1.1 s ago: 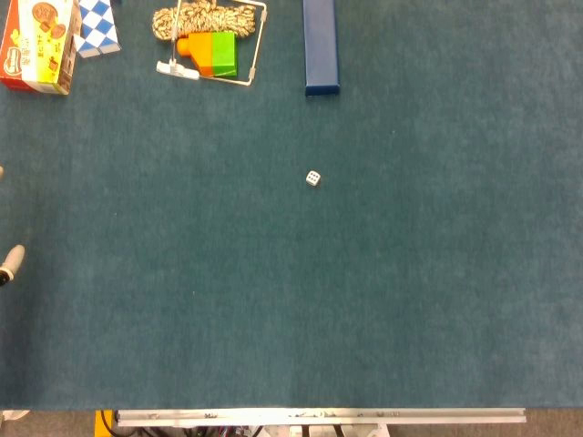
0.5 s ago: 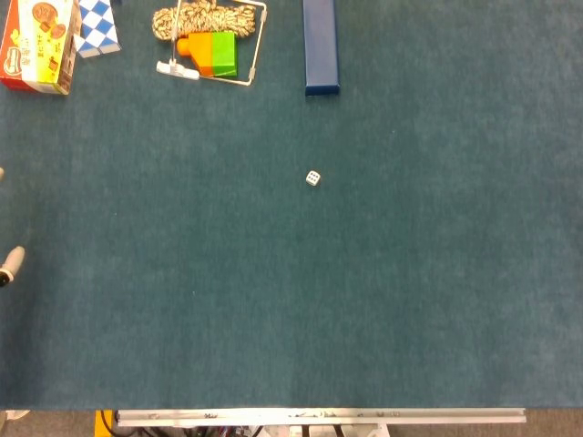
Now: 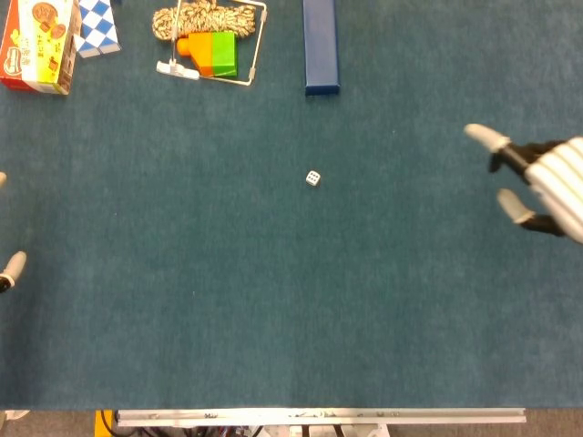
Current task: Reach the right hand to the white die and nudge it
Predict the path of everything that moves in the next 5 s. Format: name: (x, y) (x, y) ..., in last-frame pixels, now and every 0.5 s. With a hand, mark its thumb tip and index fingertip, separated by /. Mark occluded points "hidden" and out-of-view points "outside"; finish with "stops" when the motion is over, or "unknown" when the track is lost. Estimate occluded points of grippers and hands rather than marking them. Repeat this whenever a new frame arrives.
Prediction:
white die: (313, 178) (313, 178) (313, 178) (313, 178) (313, 178) (313, 178) (320, 181) (326, 184) (327, 186) (325, 194) (320, 206)
left robot hand: (21, 254)/(4, 176) (24, 259)/(8, 181) (27, 259)/(11, 180) (24, 258)/(7, 180) (19, 258)/(2, 180) (12, 258)/(0, 181) stops
right robot hand: (502, 193)/(468, 129) (416, 178)/(367, 139) (373, 174)/(330, 147) (348, 177)/(317, 165) (333, 174)/(308, 164) (326, 178)/(302, 168) (336, 184)/(311, 175) (346, 187)/(322, 177) (351, 187)/(328, 177) (350, 196)/(327, 186) (348, 205)/(321, 193)

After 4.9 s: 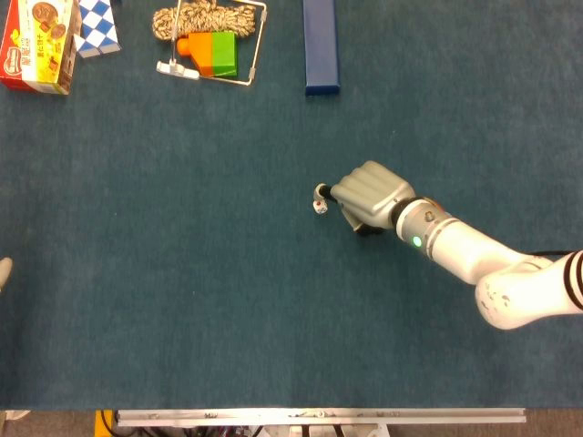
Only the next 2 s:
left robot hand: (8, 260)/(0, 183) (6, 258)/(0, 180) (5, 249)/(0, 171) (14, 243)/(0, 166) (14, 242)/(0, 165)
right robot hand: (343, 208)/(318, 198) (364, 191)/(335, 173) (516, 151)/(489, 99) outside outside

